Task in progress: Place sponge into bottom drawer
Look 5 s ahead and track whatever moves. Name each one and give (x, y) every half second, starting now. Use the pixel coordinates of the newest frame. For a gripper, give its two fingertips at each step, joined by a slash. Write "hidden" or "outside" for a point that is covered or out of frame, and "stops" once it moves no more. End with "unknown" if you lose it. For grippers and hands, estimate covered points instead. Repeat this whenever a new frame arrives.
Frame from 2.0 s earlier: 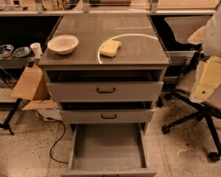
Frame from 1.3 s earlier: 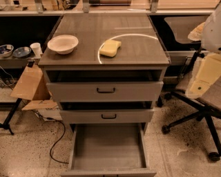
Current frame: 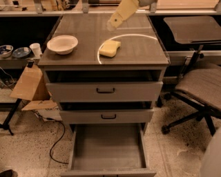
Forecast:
robot gripper: (109, 29)/(135, 2) (108, 31)/(137, 7) (106, 34)/(140, 18) (106, 36)/(144, 27) (97, 40)/(137, 34) (85, 45)/(125, 39) (77, 51)/(115, 45) (83, 48)/(117, 45) (90, 47)/(120, 46) (97, 47)/(125, 47) (107, 44)/(124, 45)

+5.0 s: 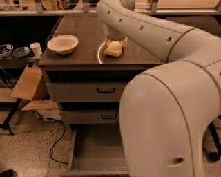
yellow sponge: (114, 48) (116, 44) (119, 42) (128, 49) (136, 58) (152, 67) (156, 70) (156, 75) (157, 89) (151, 113) (136, 134)
robot gripper: (107, 44)/(124, 45) (108, 40)/(125, 40) (111, 39)/(128, 38) (119, 44)/(133, 46) (127, 52)/(136, 57) (143, 61)/(150, 64) (148, 65)/(153, 67) (148, 70)/(153, 72) (150, 84)/(154, 86) (145, 109)/(149, 110) (132, 131)/(135, 132)

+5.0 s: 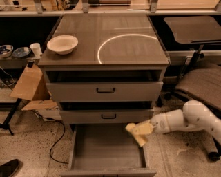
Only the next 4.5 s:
yellow sponge: (136, 134) (126, 146) (115, 149) (96, 153) (81, 156) (84, 150) (90, 144) (94, 143) (99, 143) (101, 147)
robot gripper: (132, 131)/(135, 132) (121, 142)/(125, 142) (110, 145)/(114, 146) (92, 149)/(96, 150) (77, 152)/(81, 153) (81, 146)/(85, 147) (87, 140)/(90, 141) (91, 140)/(94, 141) (95, 139)/(98, 140) (94, 141)/(100, 140)

